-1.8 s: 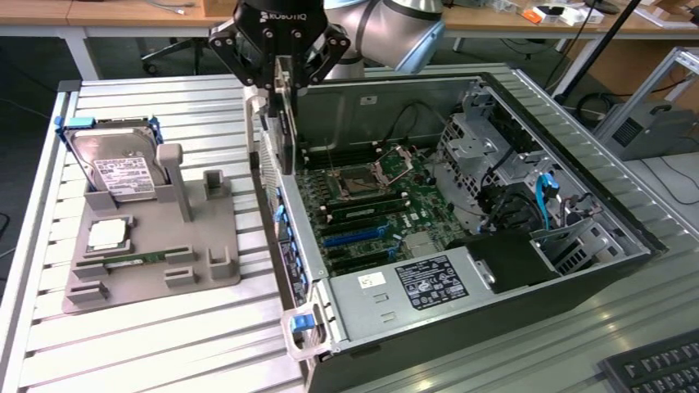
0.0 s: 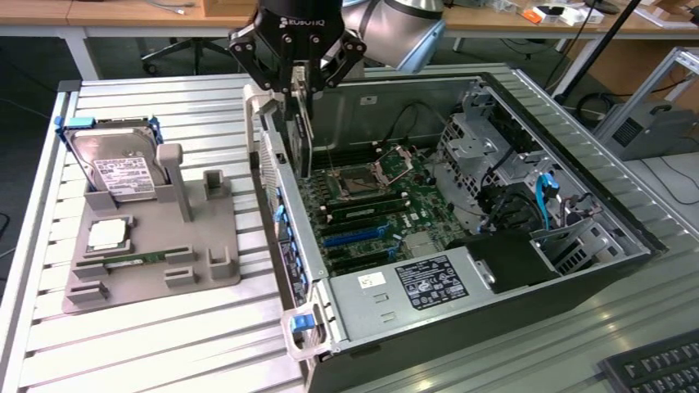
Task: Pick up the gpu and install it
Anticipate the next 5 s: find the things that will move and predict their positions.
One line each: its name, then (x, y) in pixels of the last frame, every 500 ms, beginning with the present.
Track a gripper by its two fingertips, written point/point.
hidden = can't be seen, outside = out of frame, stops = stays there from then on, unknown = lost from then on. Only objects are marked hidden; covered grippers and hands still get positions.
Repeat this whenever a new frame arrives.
graphics card: (299, 127) (305, 128) (309, 128) (313, 129) (319, 130) (323, 130) (328, 131) (332, 131) (337, 132) (341, 133) (345, 133)
gripper: (304, 112)/(289, 113) (308, 113)/(294, 114) (312, 114)/(298, 115) (316, 115)/(301, 116) (320, 116)/(306, 117) (325, 117)/(311, 118) (330, 118)/(316, 119) (334, 118)/(320, 119) (338, 119)/(324, 120) (343, 120)/(329, 121) (347, 121)/(333, 121)

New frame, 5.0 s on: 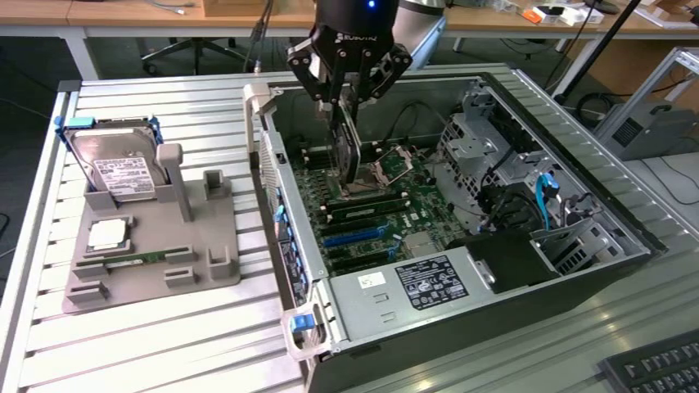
graphics card: (345, 133) (349, 133) (355, 134) (359, 134) (366, 135) (370, 135) (376, 135) (381, 136) (386, 137) (390, 138) (393, 139)
gripper: (347, 121)/(333, 121) (351, 121)/(338, 122) (356, 122)/(343, 123) (361, 123)/(348, 123) (366, 123)/(353, 124) (370, 124)/(357, 125) (375, 124)/(362, 125) (380, 125)/(367, 126) (386, 126)/(374, 127) (390, 127)/(377, 128) (395, 128)/(382, 129)

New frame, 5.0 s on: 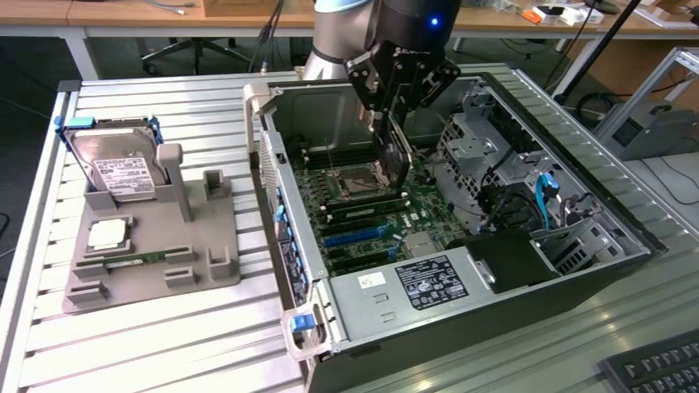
graphics card: (393, 139) (397, 139) (401, 140) (406, 141) (411, 142) (415, 143) (417, 144) stops
gripper: (395, 128)/(382, 129) (398, 129)/(385, 130) (401, 131)/(389, 132) (406, 133)/(394, 134) (411, 135)/(399, 136) (417, 137)/(405, 138) (419, 137)/(407, 138) stops

